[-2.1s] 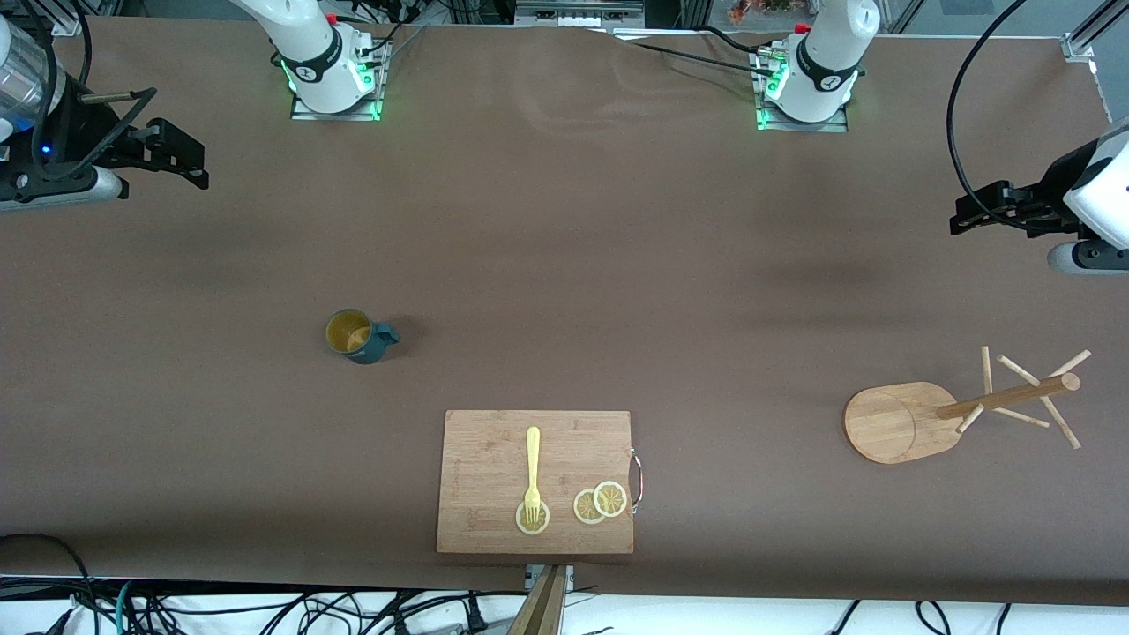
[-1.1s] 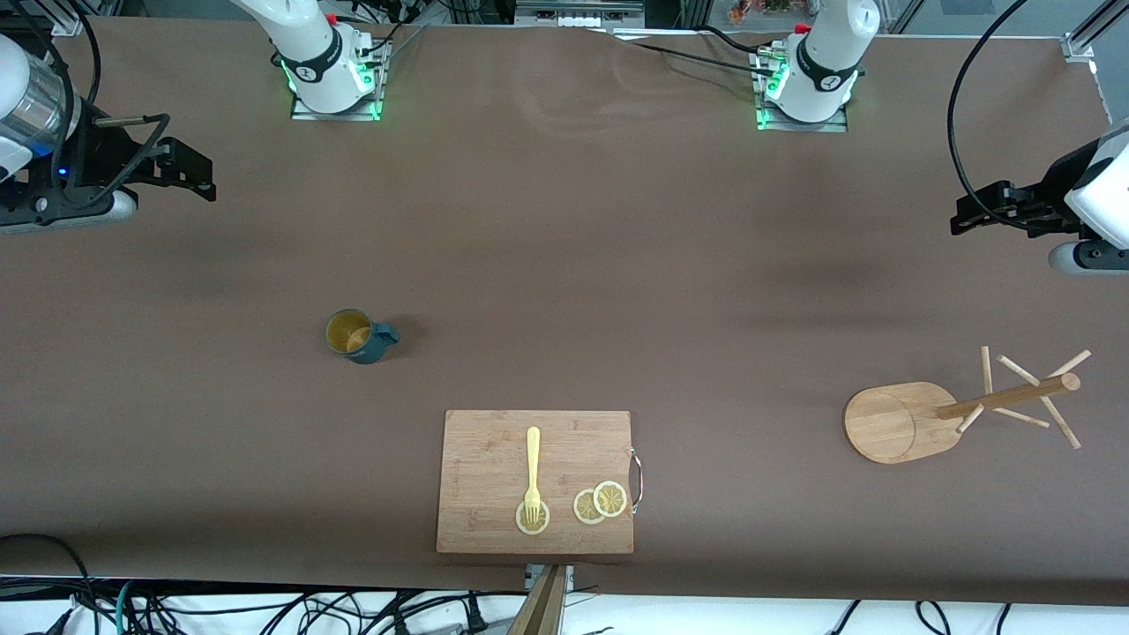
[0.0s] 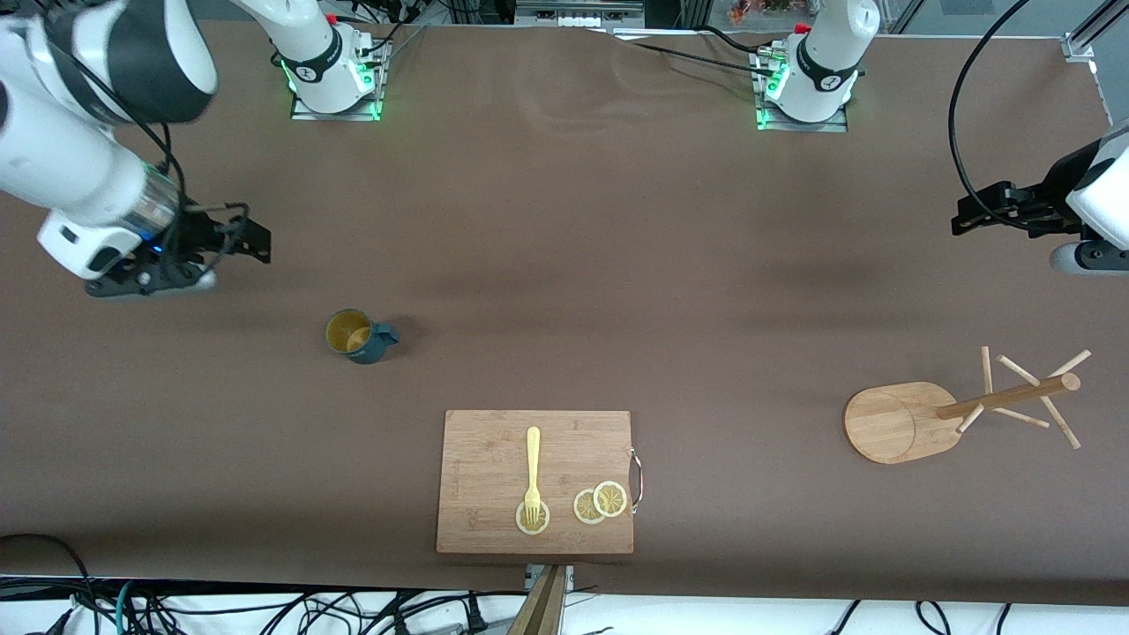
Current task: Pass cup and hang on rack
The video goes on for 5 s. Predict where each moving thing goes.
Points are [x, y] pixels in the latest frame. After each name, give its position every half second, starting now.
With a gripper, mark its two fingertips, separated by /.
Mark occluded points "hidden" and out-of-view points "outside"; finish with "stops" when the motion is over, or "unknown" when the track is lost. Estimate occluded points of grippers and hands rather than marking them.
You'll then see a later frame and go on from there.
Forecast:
teal mug with yellow inside: [358, 337] [358, 337] [358, 337] [359, 337] [380, 333] [448, 309] [565, 267] [659, 239] [670, 231] stops
robot's right gripper: [203, 264]/[265, 257] [268, 316]/[320, 310] [292, 332]/[341, 326] [314, 336]/[341, 333] [338, 333]/[340, 333] [402, 317]/[404, 316] [541, 266]/[543, 266] [640, 228]/[642, 228] [651, 223]/[653, 223] [649, 227]/[651, 227] [638, 232]/[663, 231]

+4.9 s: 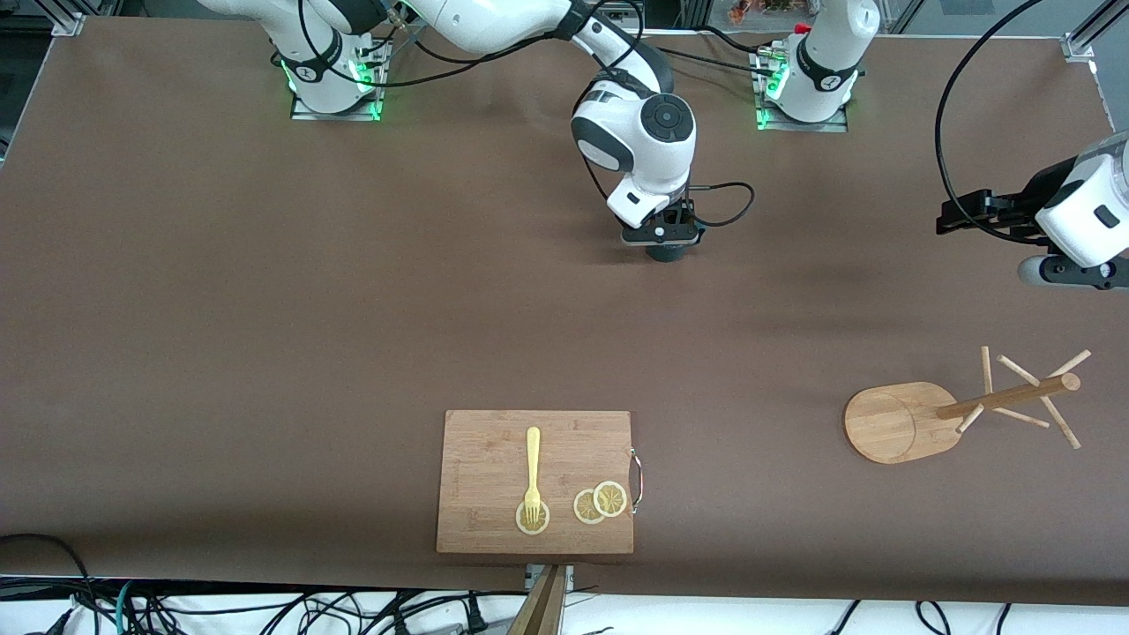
robot's left gripper: [941, 226]/[1008, 231] [915, 231]/[971, 255] [872, 225]/[901, 273] [816, 241]/[822, 296] [764, 246]/[758, 295] [754, 238]/[751, 285] [731, 225]/[732, 270] [708, 222]/[710, 265] [702, 216]/[705, 258] [686, 213]/[691, 255] [684, 221]/[687, 250]
robot's right gripper: [639, 231]/[661, 230] [618, 231]/[667, 232] [505, 248]/[565, 257] [319, 249]/[388, 254] [170, 228]/[240, 229] [180, 219]/[245, 220] [151, 226]/[219, 224] [149, 228]/[217, 223] [149, 229]/[217, 225] [149, 230]/[217, 226] [138, 228]/[207, 224]

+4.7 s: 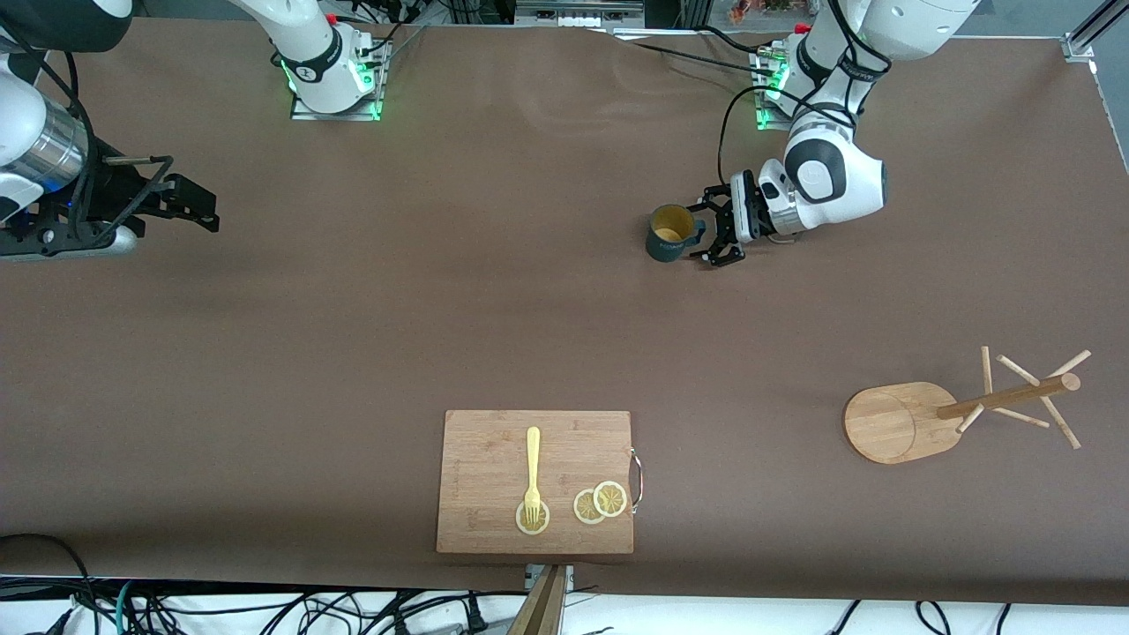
teal mug with yellow inside: [672, 233] [667, 231] [675, 246] [687, 260] [733, 276] [816, 283] [894, 294] [923, 307] [949, 321] [974, 334] [987, 350]
robot's left gripper: [687, 213]/[691, 255] [684, 229]/[686, 244] [686, 234]/[688, 244] [699, 250]/[702, 260] [743, 255]/[747, 265] [829, 253]/[832, 261] [901, 258]/[901, 262] [931, 258]/[927, 260] [956, 279]/[949, 280] [979, 298]/[970, 299] [991, 314]/[980, 315]

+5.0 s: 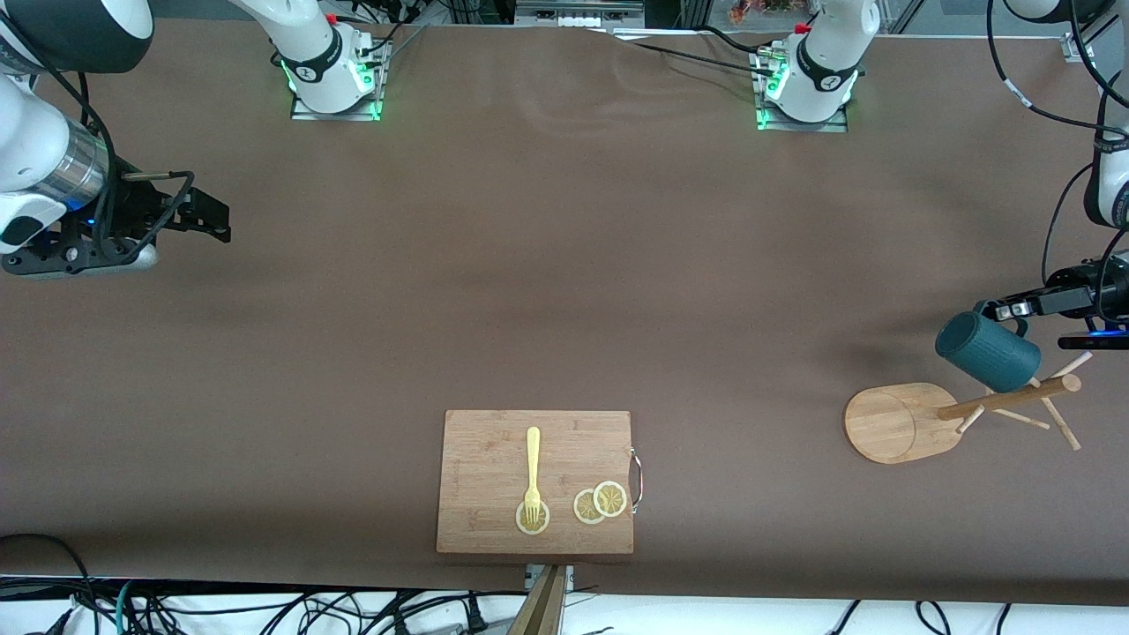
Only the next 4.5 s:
robot's left gripper: [992, 314]/[981, 315] [998, 320]/[987, 320] [999, 324]/[988, 325] [1006, 327]/[981, 332] [1032, 314]/[984, 328] [1032, 258]/[999, 276] [1005, 225]/[1010, 249] [958, 241]/[1002, 263] [975, 267]/[1042, 288] [975, 229]/[1050, 235]

